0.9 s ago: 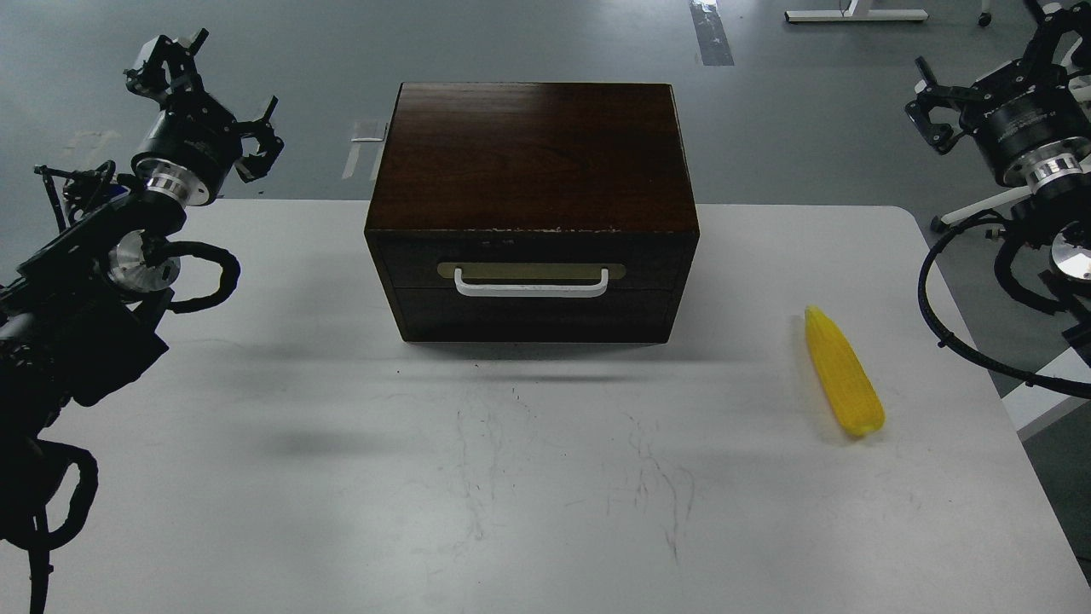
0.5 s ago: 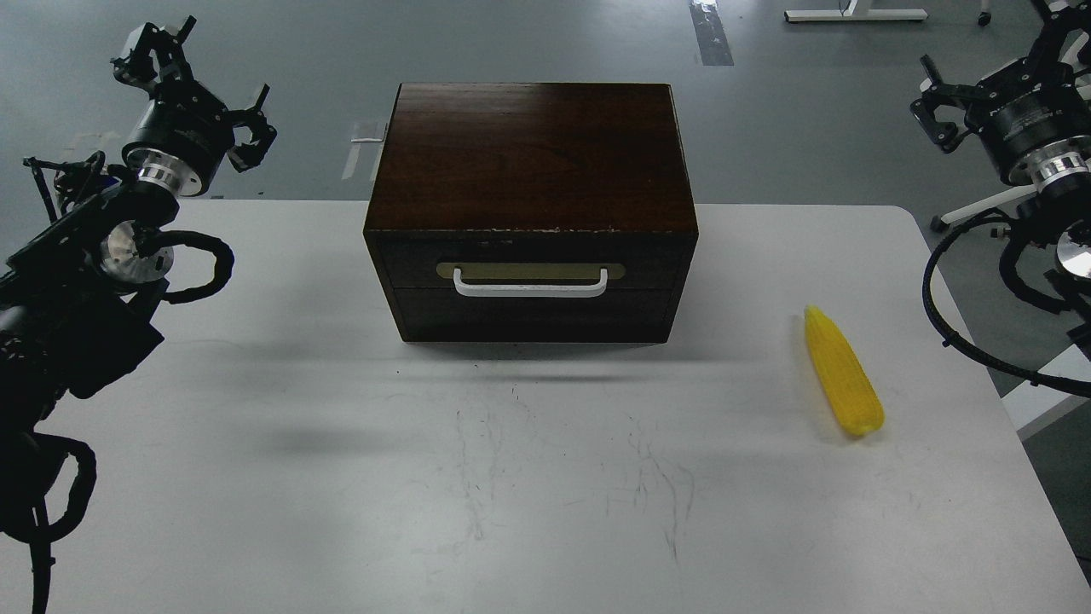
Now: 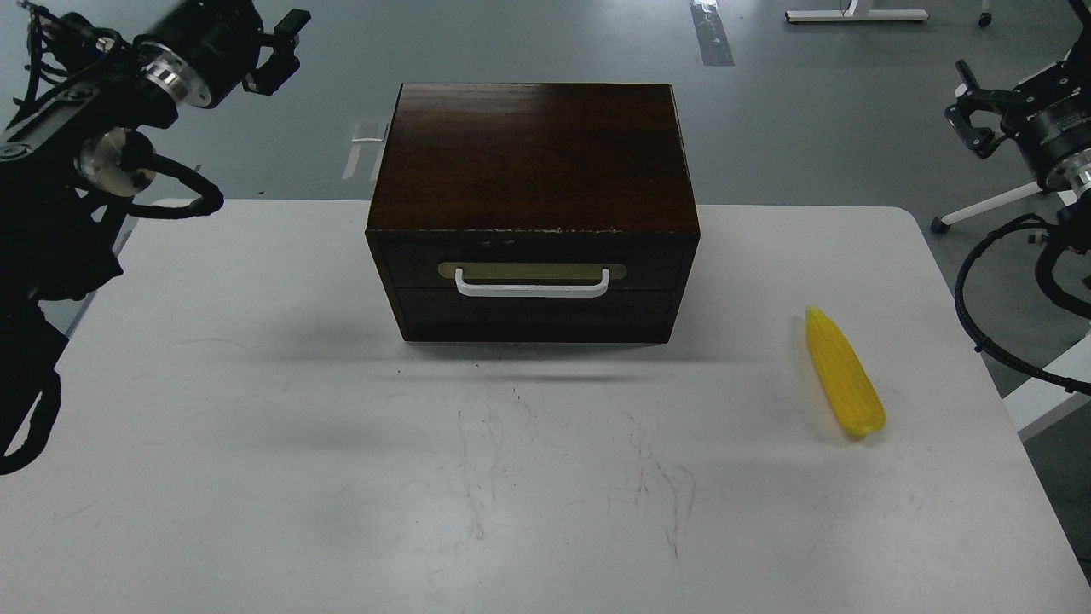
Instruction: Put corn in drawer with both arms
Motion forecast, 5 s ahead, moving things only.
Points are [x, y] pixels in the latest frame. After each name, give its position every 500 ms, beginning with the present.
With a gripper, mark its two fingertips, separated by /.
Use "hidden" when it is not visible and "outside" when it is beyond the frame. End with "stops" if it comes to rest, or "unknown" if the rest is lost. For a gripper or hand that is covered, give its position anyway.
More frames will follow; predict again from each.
wooden drawer with white handle: [532, 273] [532, 273] [532, 273] [532, 273] [532, 273] [532, 273] [532, 273] [532, 276] [532, 288] [532, 303] [532, 309]
robot's left gripper: outside outside/[624, 17] [726, 321]/[699, 244] [581, 366]/[575, 294] [561, 345]/[553, 278] [551, 332]/[541, 266] [534, 344]/[526, 279] [532, 345]/[528, 300] [537, 380]/[537, 333] [549, 418]/[553, 364] [555, 436]/[563, 365]
robot's right gripper: [1071, 0]/[969, 61] outside/[1002, 57] outside/[1053, 54] outside/[1073, 59] outside/[1089, 48] outside outside outside outside outside outside

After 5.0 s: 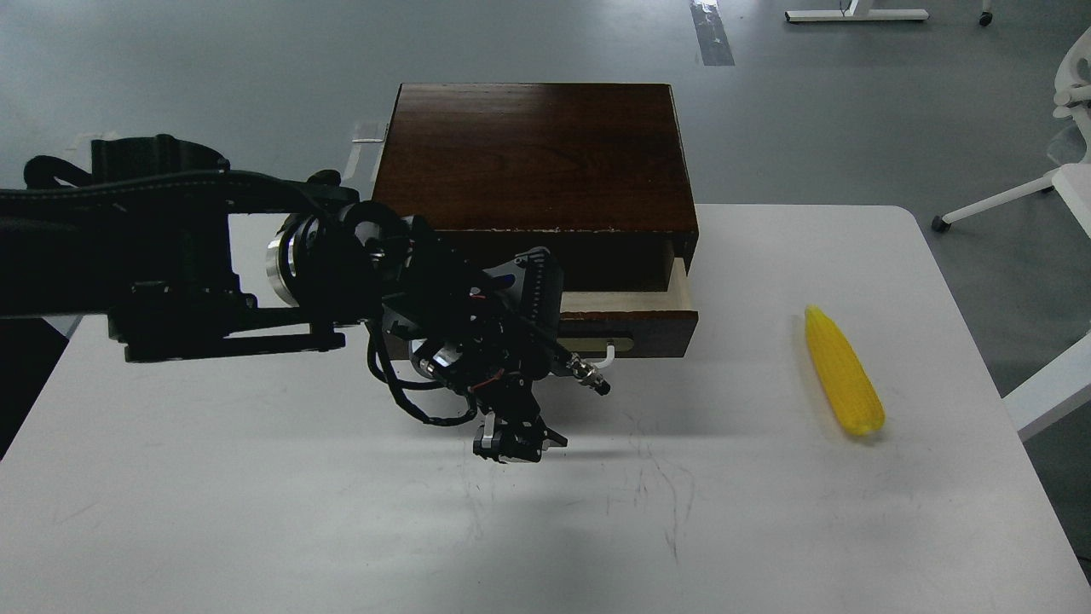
yellow corn cob: [844, 372] [844, 372] [844, 372] [843, 372] [843, 372] [836, 367] [775, 149] [553, 188] [533, 264] [547, 280] hidden
robot's left gripper: [555, 435]/[564, 362] [697, 232]/[649, 186] outside outside outside outside outside outside outside outside outside
robot's right gripper: outside outside outside/[1030, 67] [862, 291]/[923, 300] [830, 361]/[878, 361] [823, 368]/[823, 368] [756, 116]/[756, 116] [562, 201]/[562, 201] [539, 282]/[539, 251] [542, 322]/[542, 250] [454, 250]/[496, 173]

